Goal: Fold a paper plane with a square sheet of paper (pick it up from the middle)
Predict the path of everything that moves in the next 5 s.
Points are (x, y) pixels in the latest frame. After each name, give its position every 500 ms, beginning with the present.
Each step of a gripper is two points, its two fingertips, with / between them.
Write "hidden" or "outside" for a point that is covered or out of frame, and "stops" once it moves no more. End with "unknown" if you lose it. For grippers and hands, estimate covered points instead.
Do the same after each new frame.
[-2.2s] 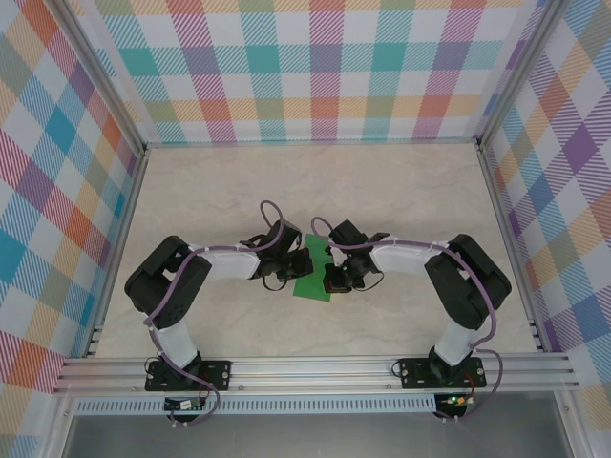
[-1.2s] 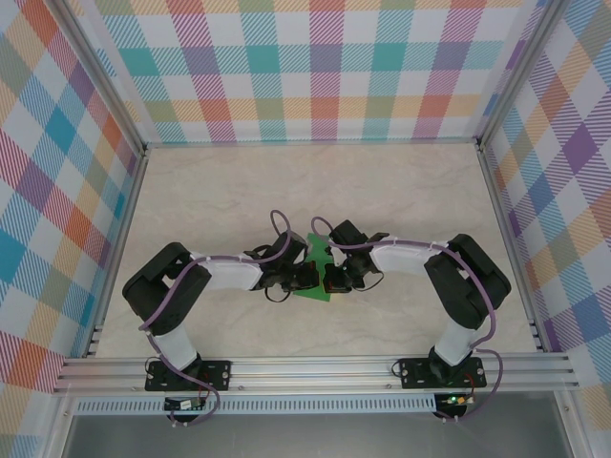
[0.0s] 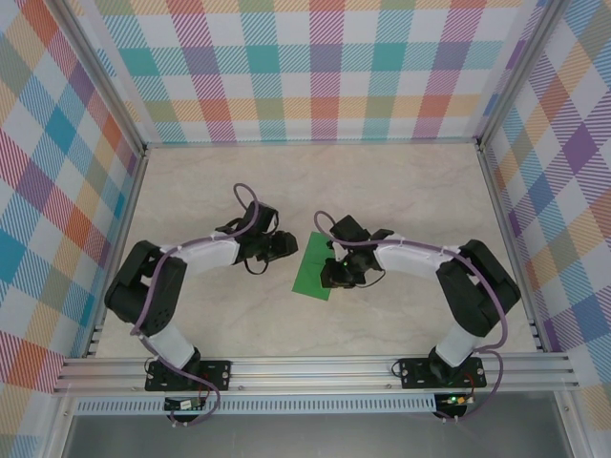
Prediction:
green sheet of paper: (319, 266) (319, 266) (319, 266) (319, 266) (319, 266) (319, 264) (313, 251) (271, 240) (271, 248) (276, 254) (283, 258)
robot's left gripper: (285, 251)/(295, 248) (287, 271)/(302, 262) (297, 269)/(310, 260) (304, 273)/(313, 266) (312, 269)/(318, 266) (319, 270)/(321, 269) (309, 253)/(309, 253) (266, 230)/(266, 230) (281, 254)/(281, 254) (296, 264)/(303, 267) (299, 269)/(314, 271)
robot's right gripper: (325, 285)/(331, 285) (327, 265)/(339, 267) (324, 267)/(327, 268) (329, 268)/(331, 268) (331, 267)/(332, 267) (330, 261)/(342, 264) (340, 243)/(368, 250) (357, 236)/(390, 244) (380, 241)/(413, 254) (384, 243)/(417, 258) (370, 247)/(399, 261)

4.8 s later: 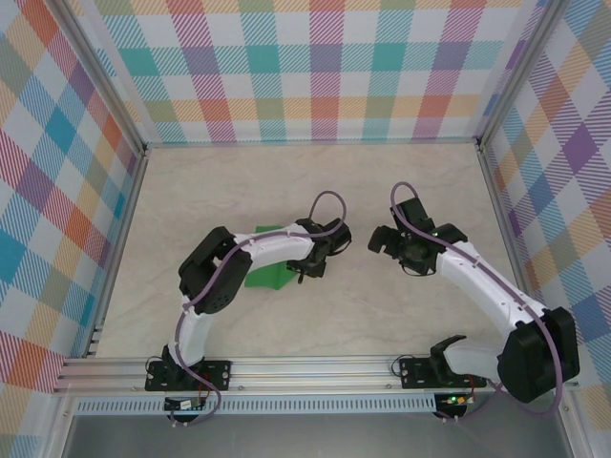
green sheet of paper: (276, 256) (294, 260) (302, 262) (302, 262) (302, 262) (302, 262) (310, 260) (319, 259) stops
robot's left gripper: (297, 266)/(307, 269) (316, 271)/(328, 272) (319, 273)/(321, 273) (305, 270)/(315, 268) (262, 287)/(285, 275) (269, 289)/(293, 276) (282, 284)/(305, 273) (306, 266)/(323, 258) (313, 262)/(327, 255) (315, 267)/(327, 260) (315, 268)/(331, 259)
robot's right gripper: (378, 244)/(410, 259) (355, 248)/(376, 258) (330, 257)/(333, 259) (333, 268)/(335, 269) (333, 268)/(335, 269) (333, 268)/(335, 269) (333, 268)/(335, 269) (333, 269)/(335, 269) (335, 262)/(341, 265) (332, 268)/(344, 279) (325, 272)/(337, 284)

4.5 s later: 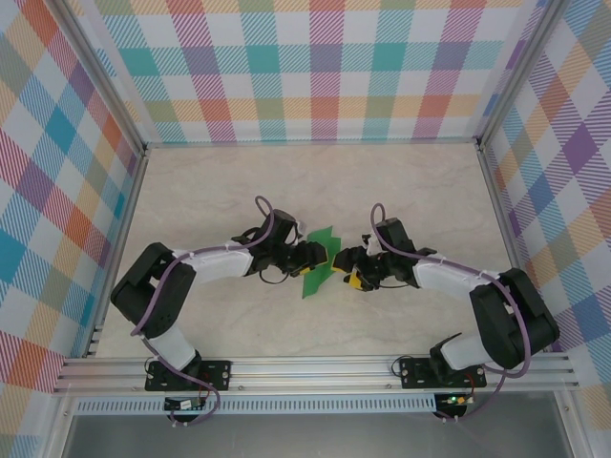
robot's left gripper: (315, 267)/(327, 260) (315, 268)/(331, 259) (316, 268)/(331, 260) (316, 267)/(326, 261) (314, 267)/(322, 264) (314, 270)/(321, 267) (314, 270)/(321, 267) (308, 259)/(315, 256) (307, 264)/(309, 263) stops
robot's right gripper: (332, 268)/(344, 279) (325, 272)/(337, 284) (325, 280)/(334, 287) (338, 288)/(338, 288) (341, 289)/(341, 289) (337, 291)/(342, 294) (333, 289)/(334, 289) (321, 281)/(321, 281) (316, 278)/(317, 278) stops

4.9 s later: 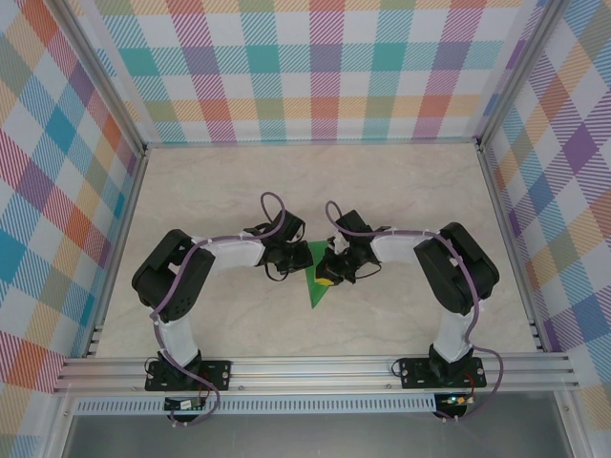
robot's left gripper: (307, 264)/(309, 263) (307, 264)/(309, 263) (307, 264)/(309, 263) (307, 264)/(309, 263) (307, 264)/(309, 263) (295, 259)/(298, 258) (297, 268)/(298, 267) (309, 272)/(309, 272) (308, 276)/(308, 276) stops

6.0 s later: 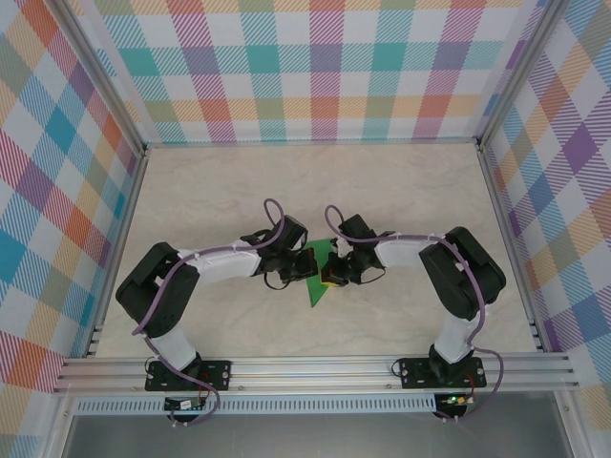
robot's right gripper: (322, 283)/(322, 283) (322, 283)/(322, 283) (329, 274)/(329, 274) (337, 259)/(337, 259) (330, 265)/(330, 265) (341, 255)/(341, 255) (326, 289)/(326, 289) (320, 291)/(320, 291) (317, 297)/(317, 297) (317, 298)/(317, 298) (322, 287)/(322, 287)

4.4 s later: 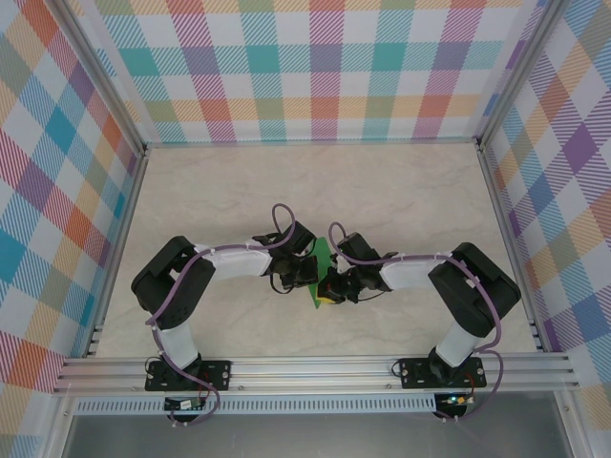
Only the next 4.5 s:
robot's right gripper: (317, 298)/(317, 298) (321, 288)/(321, 288) (321, 285)/(322, 286) (320, 284)/(322, 285) (319, 282)/(320, 282) (317, 282)/(318, 282) (318, 283)/(319, 283) (318, 283)/(319, 283) (312, 283)/(313, 283) (311, 286)/(312, 286)

